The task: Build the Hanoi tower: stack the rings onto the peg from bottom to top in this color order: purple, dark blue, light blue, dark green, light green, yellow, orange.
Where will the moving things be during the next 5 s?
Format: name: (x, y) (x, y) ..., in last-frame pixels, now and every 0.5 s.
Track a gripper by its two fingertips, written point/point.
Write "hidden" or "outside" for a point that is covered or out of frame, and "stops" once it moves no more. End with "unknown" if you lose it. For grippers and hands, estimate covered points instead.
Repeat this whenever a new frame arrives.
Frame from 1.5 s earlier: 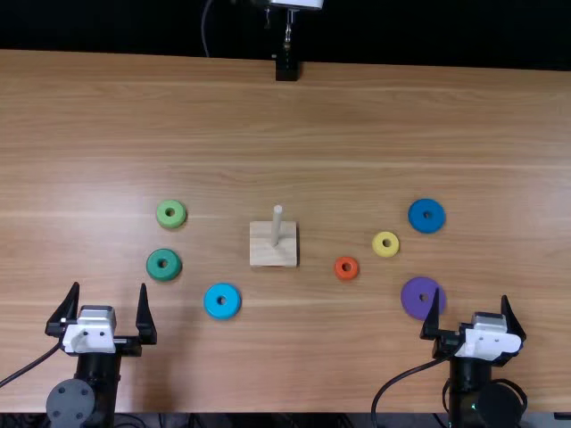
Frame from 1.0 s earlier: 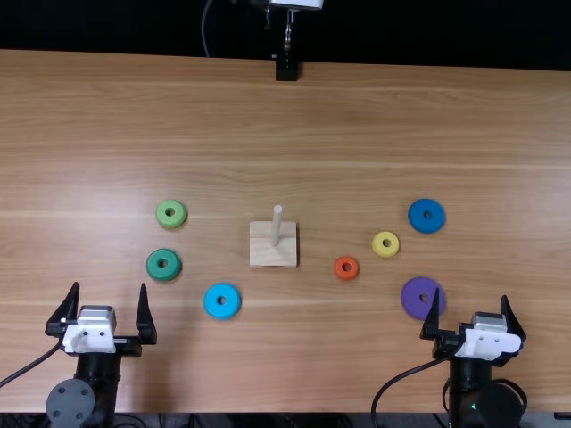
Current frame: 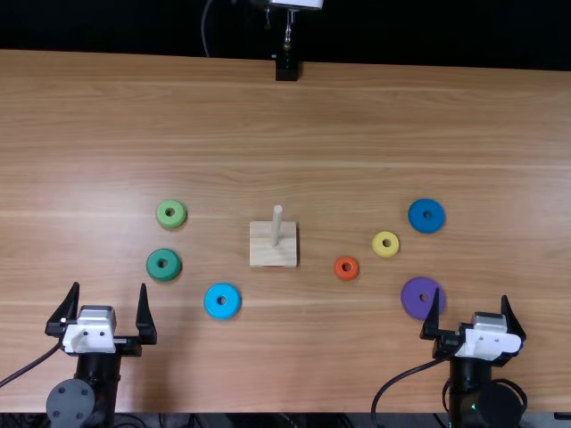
robot's right gripper: (438, 288)/(501, 294) (456, 280)/(526, 289) (449, 282)/(522, 285) (459, 277)/(531, 280) (431, 278)/(493, 281) (418, 261)/(475, 264) (399, 272)/(452, 273) (393, 283)/(444, 284) (392, 286)/(442, 287) (391, 289)/(441, 291) (395, 290)/(436, 291)

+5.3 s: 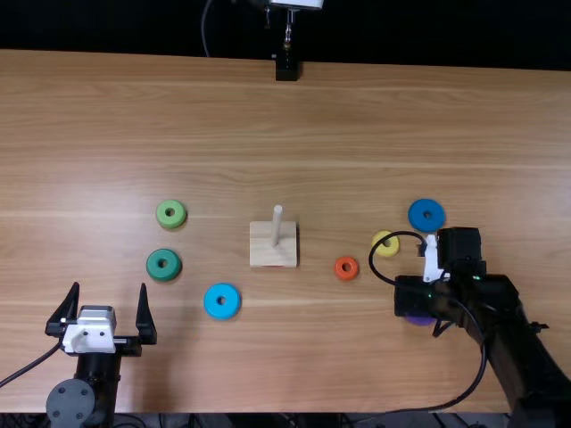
purple ring: (422, 303) (407, 268) hidden hidden hidden hidden hidden (278, 212) (273, 236) stops
robot's right gripper: (396, 295)/(438, 296) (379, 263)/(424, 258) (340, 237)/(386, 220) (289, 214)/(334, 190) (266, 202)/(310, 176) (257, 204)/(300, 178) (250, 210)/(292, 184) (249, 212)/(290, 186) (245, 213)/(292, 184) (227, 177)/(278, 146) (321, 150)/(373, 138)

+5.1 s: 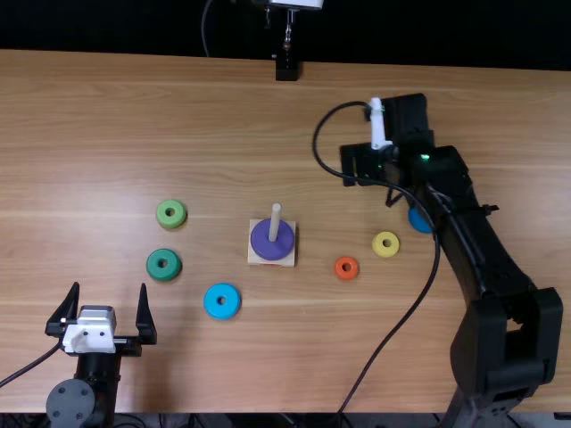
dark blue ring: (426, 216) (426, 216) (426, 216) (426, 216) (426, 216) (426, 216) (426, 216) (426, 216) (422, 214) (408, 210) (388, 203)
robot's right gripper: (344, 158)/(395, 150) (401, 181)/(451, 184) (403, 199)/(452, 202) (403, 200)/(452, 203) (403, 200)/(452, 203) (403, 200)/(452, 203) (401, 204)/(450, 207) (399, 211)/(447, 214) (405, 210)/(441, 213) (406, 215)/(442, 218) (369, 202)/(407, 197)

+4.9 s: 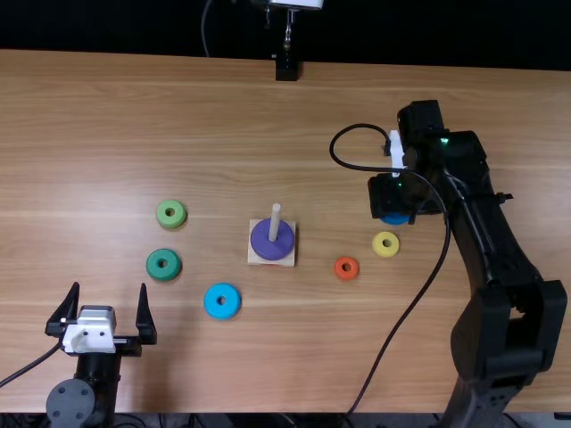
dark blue ring: (395, 206) (354, 185) hidden hidden hidden hidden hidden (272, 236) stops
robot's right gripper: (373, 205)/(411, 201) (316, 182)/(354, 170) (289, 187)/(328, 170) (271, 194)/(309, 174) (262, 200)/(300, 178) (252, 207)/(289, 184) (255, 216)/(291, 193) (253, 218)/(294, 193) (245, 212)/(292, 183) (278, 124)/(333, 103) (386, 119)/(457, 106)

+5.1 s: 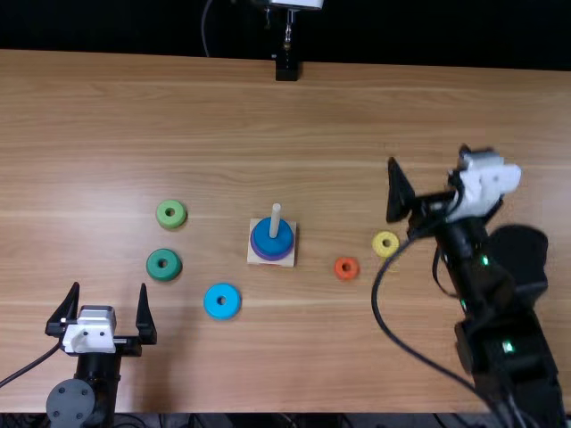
robot's left gripper: (81, 283)/(144, 285) (81, 283)/(143, 285) (81, 283)/(144, 285) (81, 283)/(144, 285) (81, 283)/(144, 285) (81, 283)/(144, 285) (81, 283)/(144, 285) (81, 283)/(143, 285) (78, 270)/(145, 275) (64, 247)/(137, 253) (63, 218)/(138, 224)
robot's right gripper: (394, 158)/(463, 145) (428, 249)/(497, 243) (439, 283)/(509, 280) (433, 283)/(501, 280) (410, 289)/(470, 286) stops

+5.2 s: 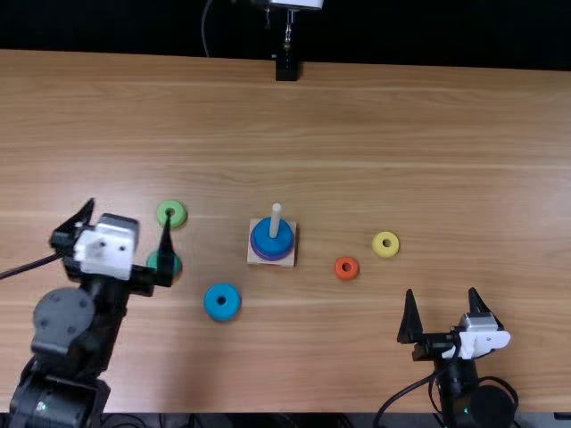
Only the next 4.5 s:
light blue ring: (222, 301) (222, 301) (222, 301) (222, 301) (222, 301) (222, 301) (221, 296) (225, 266) (232, 236) hidden
robot's left gripper: (97, 201)/(169, 217) (185, 241)/(234, 276) (194, 259)/(238, 292) (201, 274)/(241, 307) (197, 285)/(237, 317) (198, 287)/(236, 317) (204, 289)/(231, 310) (201, 267)/(234, 288) (213, 224)/(249, 245) (226, 204)/(262, 224)

